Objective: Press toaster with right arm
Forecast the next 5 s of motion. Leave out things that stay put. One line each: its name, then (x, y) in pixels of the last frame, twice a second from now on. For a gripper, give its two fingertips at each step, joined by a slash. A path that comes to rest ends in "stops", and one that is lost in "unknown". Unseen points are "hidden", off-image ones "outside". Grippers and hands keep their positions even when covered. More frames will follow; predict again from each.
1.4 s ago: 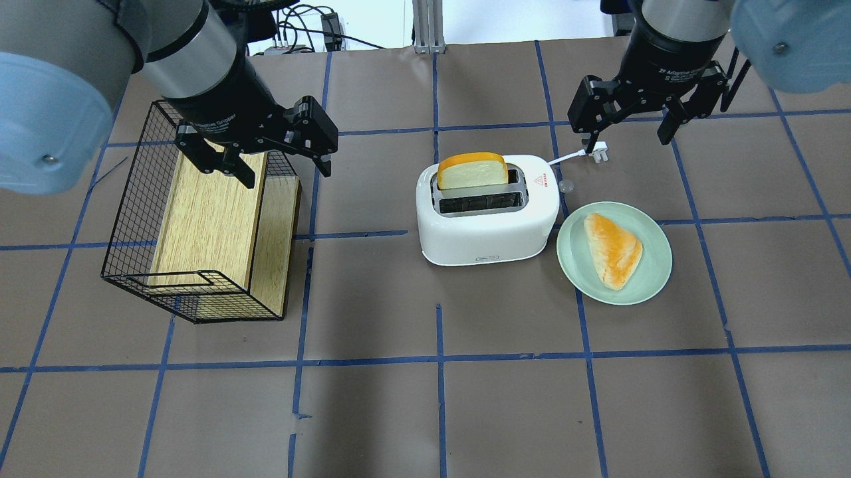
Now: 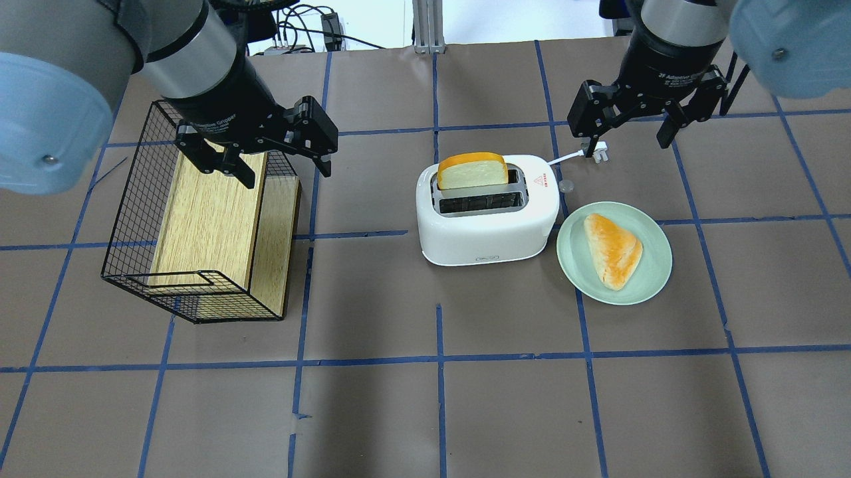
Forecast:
right gripper: (588, 155)/(662, 146) (591, 158)/(647, 147) (600, 156)/(608, 158) (590, 162)/(595, 163) (586, 177)/(597, 178) (584, 189)/(594, 190) (578, 191)/(589, 194) (573, 199)/(583, 201) (570, 204)/(581, 206) stops

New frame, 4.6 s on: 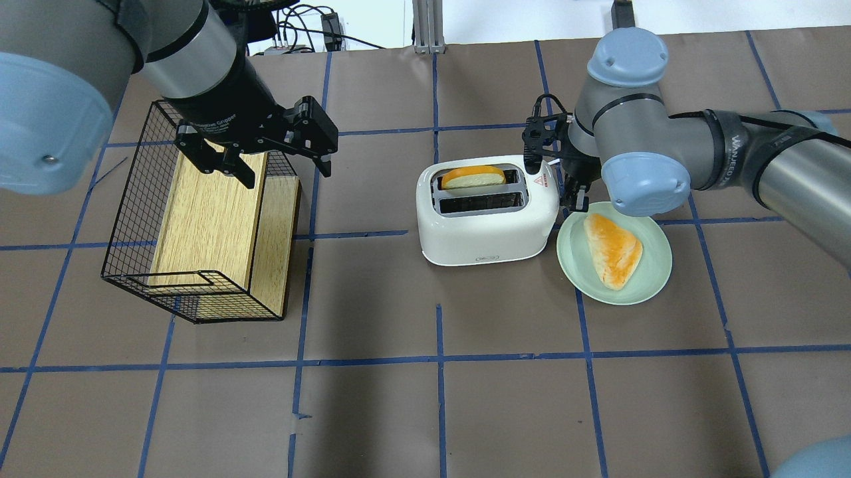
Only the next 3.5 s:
right gripper: (568, 208)/(578, 210) (568, 207)/(578, 209) (577, 190)/(587, 191) (588, 170)/(596, 172) (597, 157)/(604, 159) (594, 154)/(631, 151) (587, 153)/(656, 145) (585, 153)/(661, 146)

